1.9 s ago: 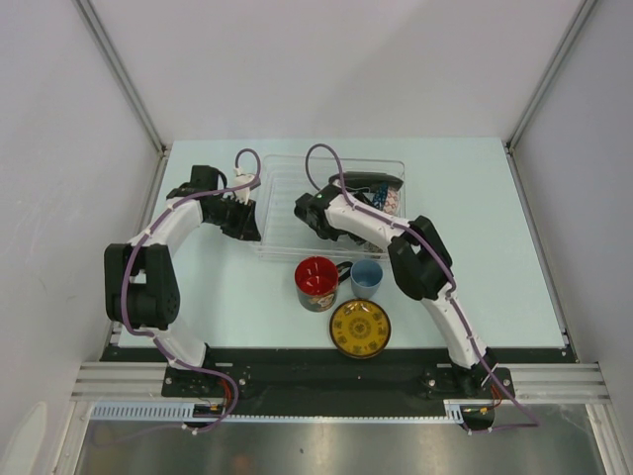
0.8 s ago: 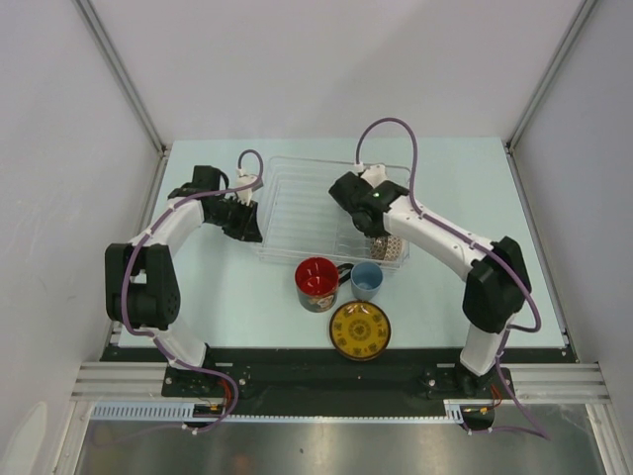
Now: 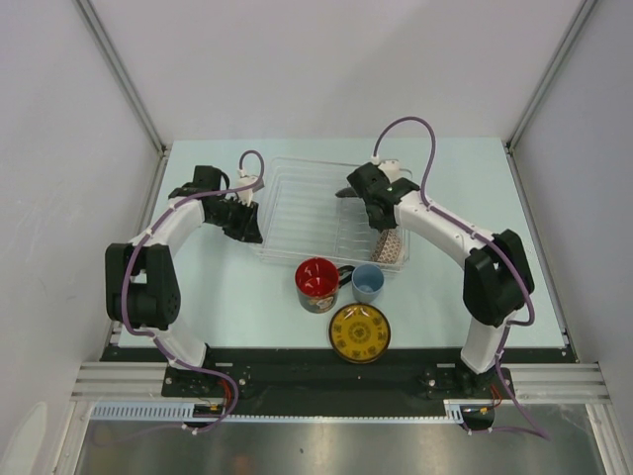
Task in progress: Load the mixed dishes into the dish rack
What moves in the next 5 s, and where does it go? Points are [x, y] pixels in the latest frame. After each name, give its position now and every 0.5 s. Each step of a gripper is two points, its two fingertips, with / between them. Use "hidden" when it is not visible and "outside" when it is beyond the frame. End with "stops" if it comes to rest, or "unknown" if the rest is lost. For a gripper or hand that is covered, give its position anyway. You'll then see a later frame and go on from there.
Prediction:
black plate: [372, 193] [373, 194] [373, 195] [372, 195] [371, 195] [369, 195] [369, 195] [369, 194] [367, 189] [366, 184] [365, 182]
blue patterned bowl: hidden hidden [384, 215] hidden hidden [381, 214] [381, 214] [381, 213] [378, 208] [376, 203] [375, 201]
pink patterned bowl: hidden hidden hidden hidden hidden hidden hidden [393, 215] [391, 209] [389, 202] [389, 200]
brown patterned bowl: [388, 246] [388, 248] [389, 250] [387, 250] [385, 249] [383, 248] [383, 248] [383, 248] [383, 241] [383, 234] [383, 232]
robot's left gripper: [257, 238]/[262, 241] [257, 239]/[262, 241] [257, 239]/[262, 241] [257, 239]/[261, 241] [255, 239]/[259, 241] [254, 238]/[258, 240] [251, 206]/[264, 213] [249, 221]/[261, 227] [248, 219]/[260, 223] [242, 198]/[256, 203] [261, 263]/[269, 282]
robot's right gripper: [389, 224]/[389, 224] [383, 226]/[390, 225] [397, 225]/[405, 224] [390, 252]/[390, 252] [396, 249]/[396, 249] [400, 242]/[400, 242] [410, 235]/[413, 235] [409, 233]/[409, 233] [404, 216]/[406, 217] [403, 201]/[430, 208] [394, 313]/[414, 318]

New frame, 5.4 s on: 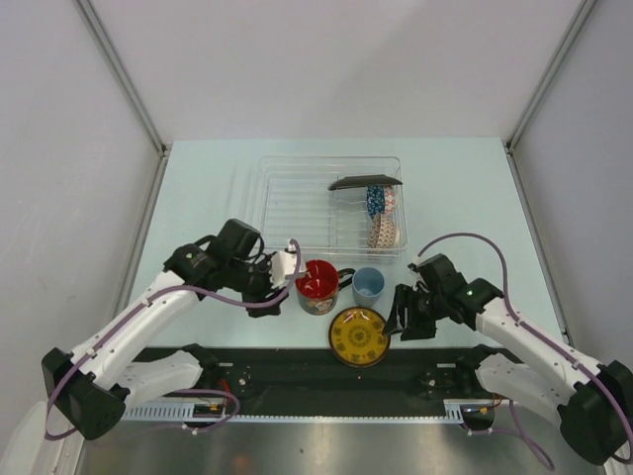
yellow patterned plate: [359, 336] [359, 336] [356, 335] [353, 333] [353, 334] [356, 335] [359, 334] [362, 331] [366, 308] [360, 247] [346, 199]
robot's left gripper: [276, 292]/[280, 312] [299, 303]/[300, 321] [302, 304]/[301, 322] [298, 323]/[294, 341] [318, 311]/[316, 329] [329, 315]/[326, 332] [330, 316]/[327, 334] [336, 318]/[334, 335] [329, 298]/[328, 315] [246, 178]/[261, 195] [213, 192]/[229, 201]
robot's right gripper: [383, 333]/[400, 337] [377, 338]/[391, 342] [377, 335]/[386, 337] [381, 336]/[381, 336] [381, 335]/[381, 335] [376, 335]/[387, 339] [375, 327]/[384, 330] [374, 330]/[375, 330] [382, 325]/[383, 325] [377, 217]/[378, 216] [354, 192]/[354, 190]

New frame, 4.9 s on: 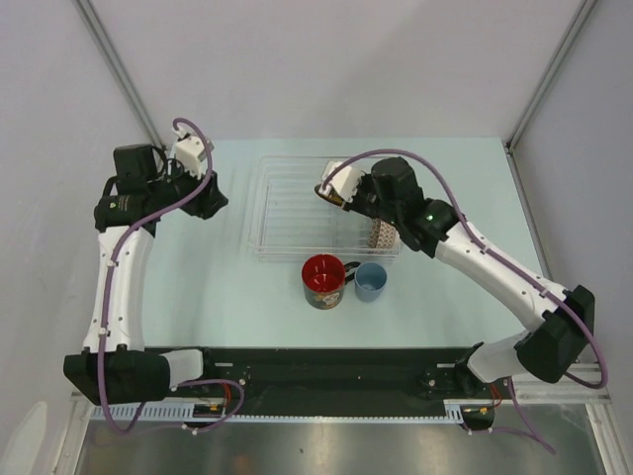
yellow patterned plate: [346, 199] hidden hidden hidden [347, 237] stops
light blue cup: [370, 281] [370, 281] [370, 281] [370, 281] [370, 281] [370, 281] [370, 281] [370, 281] [369, 283] [374, 287] [390, 315]
robot's left gripper: [211, 190]/[227, 200] [217, 192]/[232, 200] [217, 192]/[232, 200] [218, 193]/[233, 201] [219, 195]/[233, 203] [219, 195]/[233, 203] [217, 194]/[232, 202] [215, 198]/[231, 207] [214, 201]/[230, 210] stops
robot's right gripper: [354, 190]/[355, 188] [351, 201]/[351, 200] [350, 220]/[349, 218] [348, 223]/[348, 221] [355, 230]/[356, 223] [349, 239]/[360, 204] [310, 242]/[329, 207] [311, 290]/[320, 263] [317, 303]/[324, 283] [315, 303]/[316, 299] [299, 295]/[300, 294]

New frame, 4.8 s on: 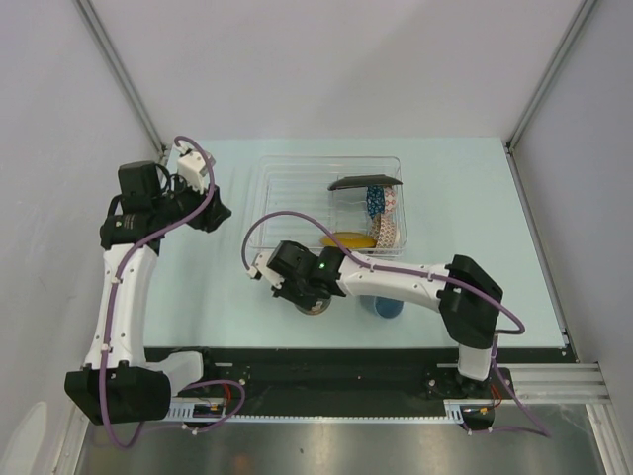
black floral mug with red interior: [312, 287] [314, 277] [319, 281] [311, 285] [318, 277] [304, 235] [292, 171] [282, 143] [271, 142] [262, 139] [257, 139]
light blue cup: [383, 301] [401, 336] [397, 350] [396, 351] [401, 347] [405, 342] [409, 337] [411, 333] [411, 334] [408, 337] [405, 341]
robot's left gripper: [214, 202]/[230, 211] [214, 203]/[230, 212] [214, 204]/[230, 213] [214, 204]/[230, 214] [215, 206]/[231, 215] [183, 170]/[216, 180] [229, 185]/[242, 192] [268, 183]/[277, 194] [273, 180]/[283, 186] [273, 176]/[280, 177] [271, 179]/[273, 178]
robot's right gripper: [301, 301]/[301, 300] [304, 294]/[311, 281] [309, 299]/[311, 296] [304, 305]/[310, 293] [314, 297]/[314, 296] [301, 255]/[302, 254] [308, 133]/[307, 133] [292, 134]/[292, 134] [279, 142]/[279, 142] [270, 137]/[269, 137] [266, 144]/[265, 144]

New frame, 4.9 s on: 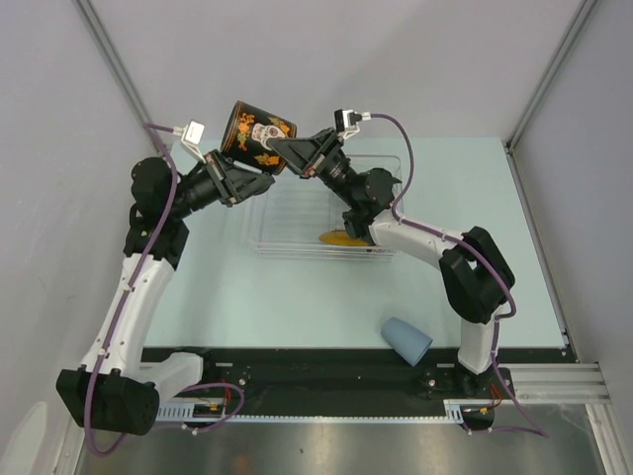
black floral mug with red interior: [258, 139] [251, 140] [264, 146] [278, 167] [290, 181] [296, 188] stops
robot's left gripper: [272, 177]/[273, 177] [259, 177]/[261, 177] [249, 153]/[253, 152] [270, 196]/[274, 196] [282, 206]/[286, 207] [285, 207]/[289, 208] [285, 205]/[290, 206] [278, 202]/[297, 205] [268, 166]/[291, 173] [255, 190]/[278, 195] [244, 186]/[268, 192]
robot's right gripper: [266, 142]/[265, 142] [274, 161]/[266, 167] [344, 165]/[337, 171] [407, 171]/[411, 156] [404, 168]/[411, 163] [402, 176]/[410, 173] [402, 179]/[409, 176] [400, 195]/[419, 200] [393, 304]/[429, 309] [403, 350]/[440, 358] [391, 334]/[425, 346]

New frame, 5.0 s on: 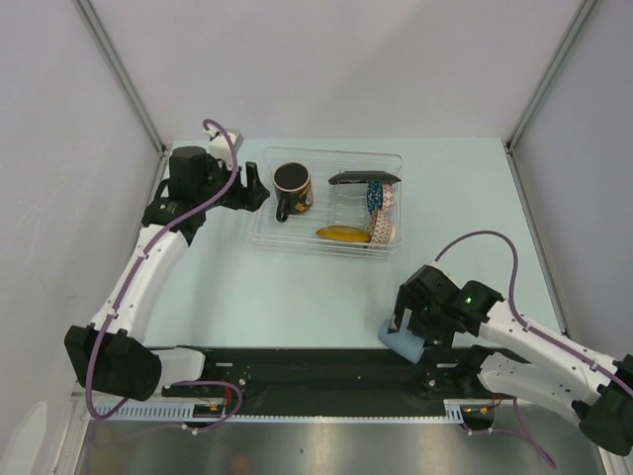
light blue cup: [403, 340] [391, 338] [393, 339] [353, 294] [311, 247] [305, 236] [300, 230] [280, 201] [269, 186] [283, 203] [292, 216]
robot's left gripper: [243, 186]/[267, 192] [240, 193]/[264, 199] [238, 192]/[263, 199] [254, 188]/[275, 192] [288, 229]/[294, 234] [296, 235]/[302, 245] [294, 229]/[302, 237] [279, 201]/[292, 210] [252, 170]/[270, 179] [270, 199]/[287, 210] [281, 210]/[297, 220]
robot's right gripper: [389, 331]/[423, 344] [374, 319]/[401, 328] [384, 325]/[385, 326] [348, 251]/[348, 252] [312, 227]/[312, 229] [305, 217]/[304, 218] [302, 212]/[301, 214] [308, 202]/[299, 221] [342, 200]/[340, 214] [346, 221]/[353, 233] [354, 227]/[361, 239]

